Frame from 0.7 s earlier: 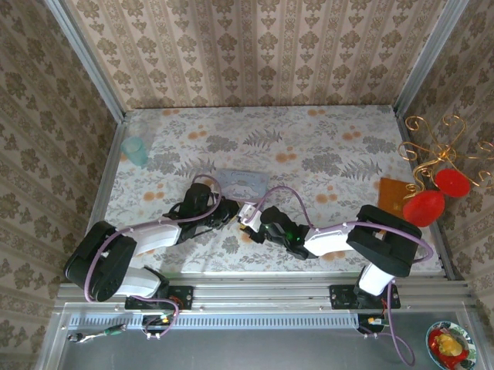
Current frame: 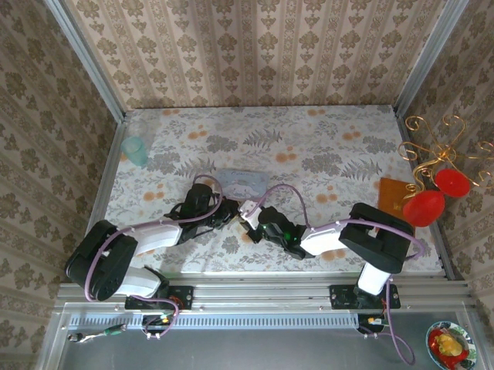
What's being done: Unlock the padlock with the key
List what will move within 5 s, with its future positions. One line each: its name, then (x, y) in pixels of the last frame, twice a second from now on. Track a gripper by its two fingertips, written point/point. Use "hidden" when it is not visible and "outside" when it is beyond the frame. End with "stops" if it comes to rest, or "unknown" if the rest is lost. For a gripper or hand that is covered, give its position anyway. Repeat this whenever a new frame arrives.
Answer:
light blue tin box: (243, 188) (249, 190) (253, 191) (254, 188) (255, 185) (254, 183) (253, 182) (252, 181) stops
small black padlock: (239, 215) (244, 214) (246, 214) (250, 213) (255, 210) (255, 208) (255, 207) (255, 206) (257, 204) (260, 202) (264, 198)
robot's left gripper: (241, 210)/(242, 209) (241, 212)/(244, 209) (221, 195)/(232, 190) (222, 192)/(234, 188) (222, 189)/(234, 186) (223, 188)/(234, 185) (223, 187)/(234, 185) (224, 188)/(234, 185) (225, 188)/(234, 185) (228, 191)/(237, 188) (234, 195)/(243, 192)
robot's right gripper: (243, 218)/(244, 217) (246, 220)/(247, 220) (249, 222)/(251, 221) (252, 226)/(258, 222) (258, 216)/(266, 212) (259, 215)/(268, 210) (255, 212)/(264, 206) (258, 209)/(261, 207) (261, 209)/(262, 209) (262, 207)/(264, 207) (266, 201)/(267, 202)

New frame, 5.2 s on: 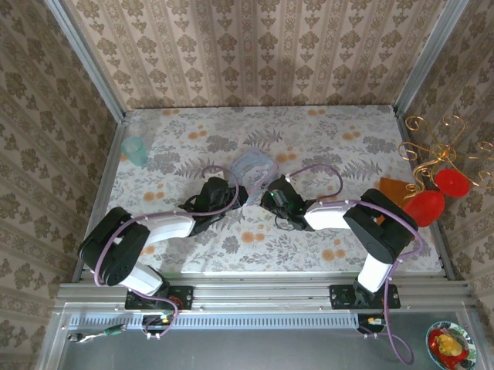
small black padlock: (265, 197) (268, 190) (275, 193) (276, 208) (276, 214) stops
robot's left gripper: (236, 196)/(245, 193) (237, 195)/(246, 192) (224, 197)/(235, 193) (179, 202)/(193, 198) (163, 204)/(179, 198) (159, 209)/(174, 201) (145, 207)/(168, 193) (130, 196)/(156, 184) (139, 182)/(167, 179) (147, 179)/(174, 178) (146, 178)/(173, 177)
robot's right gripper: (266, 197)/(267, 197) (271, 188)/(272, 189) (276, 194)/(277, 194) (273, 206)/(274, 207) (273, 217)/(274, 218) (275, 218)/(284, 218) (267, 185)/(294, 179) (303, 183)/(329, 171) (320, 181)/(346, 173) (324, 178)/(349, 174) (324, 174)/(350, 171)

